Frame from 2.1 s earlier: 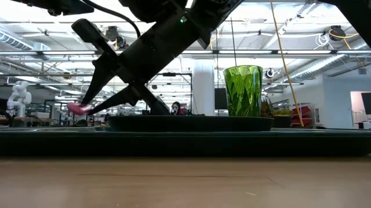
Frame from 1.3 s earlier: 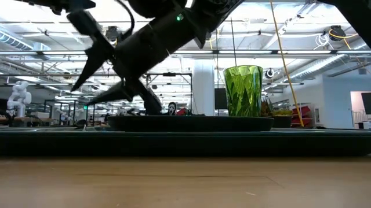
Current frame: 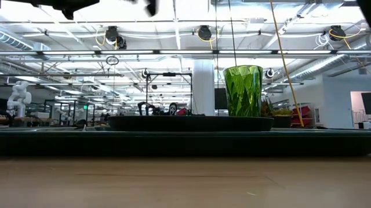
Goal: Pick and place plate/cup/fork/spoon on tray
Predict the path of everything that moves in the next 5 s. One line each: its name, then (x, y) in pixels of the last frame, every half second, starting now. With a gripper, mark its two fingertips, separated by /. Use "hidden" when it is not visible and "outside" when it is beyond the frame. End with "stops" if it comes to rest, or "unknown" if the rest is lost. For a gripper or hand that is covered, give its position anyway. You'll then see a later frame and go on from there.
teal-handled spoon: hidden hidden hidden hidden hidden (324, 128) (326, 128) (336, 128) (342, 128) stops
robot's right gripper: outside outside (344, 69)/(357, 71) outside (365, 137)/outside (333, 118)/(342, 119) (325, 131)/(333, 132) (339, 134)/(340, 134) (352, 125)/(353, 125) (339, 107)/(351, 108) (353, 129)/outside

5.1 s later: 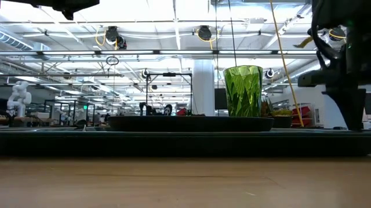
teal-handled spoon: (342, 128) (342, 128) (339, 100) hidden (199, 15) (193, 15) (184, 15) (181, 19) (171, 19) (162, 20) (151, 18)
robot's left gripper: (101, 3)/(100, 2) (101, 3)/(100, 2) (101, 3)/(100, 2) outside (134, 7)/outside (160, 3)/outside outside (165, 14)/(171, 4) (162, 19)/(169, 11) (165, 24)/(165, 23) (163, 28)/(163, 28)
robot's right gripper: (354, 133)/outside (366, 150)/outside (369, 120)/(369, 120) (280, 6)/(280, 6) outside outside outside outside outside outside outside/(171, 0)

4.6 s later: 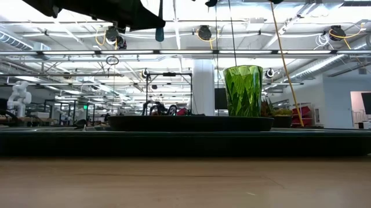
teal-handled spoon: (160, 20) (149, 18) (138, 17) (131, 17) (130, 18) (125, 16) (124, 13) (124, 17) (125, 23) (121, 41) (116, 58)
robot's left gripper: (165, 24)/(165, 24) (160, 26)/(160, 26) (139, 18)/(139, 18) (137, 19)/(137, 19) (135, 25)/(135, 25) (131, 7)/(131, 7) (129, 13)/(129, 13) (128, 20)/(128, 20) (128, 28)/(127, 28) (122, 30)/(122, 30) (111, 68)/(111, 67)
robot's right gripper: outside (174, 8)/(181, 8) (209, 22)/(219, 22) (266, 31)/(269, 33) (285, 39)/(287, 43) (305, 30)/(298, 42) (297, 28)/(289, 39) outside/(290, 6) stops

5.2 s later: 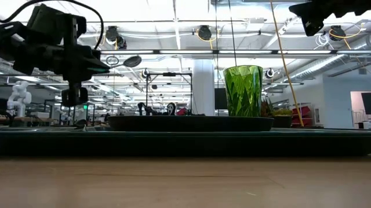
pink-handled fork: (85, 128) (85, 128) (85, 128) (85, 128) (85, 128) (86, 128) (91, 128) (99, 128) stops
teal-handled spoon: (115, 65) (99, 82) (86, 96) (78, 97) (72, 97) (71, 106) (78, 126) (88, 129) stops
robot's left gripper: (108, 70)/(108, 69) (86, 84)/(87, 83) (80, 87)/(81, 86) (67, 88)/(68, 87) (69, 89)/(71, 88) (62, 83)/(75, 75) (52, 58)/(66, 48) (90, 31)/(94, 19) (108, 23)/(103, 9) (101, 75)/(94, 73) (109, 79)/(100, 77)
robot's right gripper: outside/(290, 7) outside/(290, 7) outside/(290, 7) outside/(290, 7) outside/(290, 7) outside/(290, 7) outside/(290, 7) outside/(290, 7) outside/(290, 7) outside/(288, 7) outside

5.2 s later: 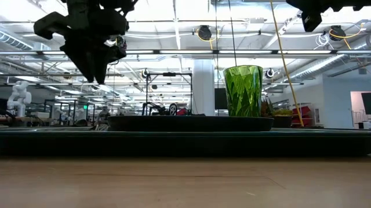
pink-handled fork: (99, 128) (99, 128) (99, 128) (99, 128) (99, 128) (99, 128) (97, 128) (100, 120) (103, 112) (64, 107) (50, 108)
robot's left gripper: (101, 84)/(92, 81) (97, 100)/(84, 99) (104, 122)/(92, 123) (103, 123)/(91, 123) (104, 124)/(91, 125) (101, 125)/(92, 125) (94, 131)/(88, 131) (92, 131)/(90, 131) (99, 118)/(98, 118) (78, 114)/(78, 113) (74, 99)/(74, 99)
robot's right gripper: outside (281, 9)/(278, 18) stops

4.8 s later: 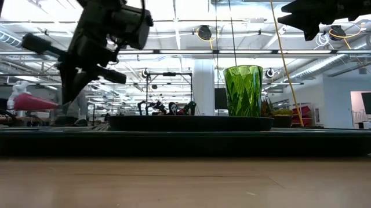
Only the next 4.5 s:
pink-handled fork: (41, 103) (66, 114) (88, 120) (99, 122) (102, 127) stops
robot's left gripper: (65, 106)/(65, 106) (73, 104)/(73, 104) (92, 103)/(92, 103) (99, 104)/(90, 102) (103, 103)/(92, 103) (142, 74)/(142, 74) (145, 78)/(148, 74) (147, 79)/(147, 73) (127, 110)/(129, 108) (117, 115)/(117, 111)
robot's right gripper: (281, 9)/(278, 19) (281, 9)/(278, 19) (281, 9)/(278, 18) (286, 1)/(281, 13) (286, 2)/(281, 14) (284, 8)/(280, 19) (283, 10)/(278, 21) (281, 8)/(277, 20) (281, 9)/(277, 21) (280, 11)/(276, 23)

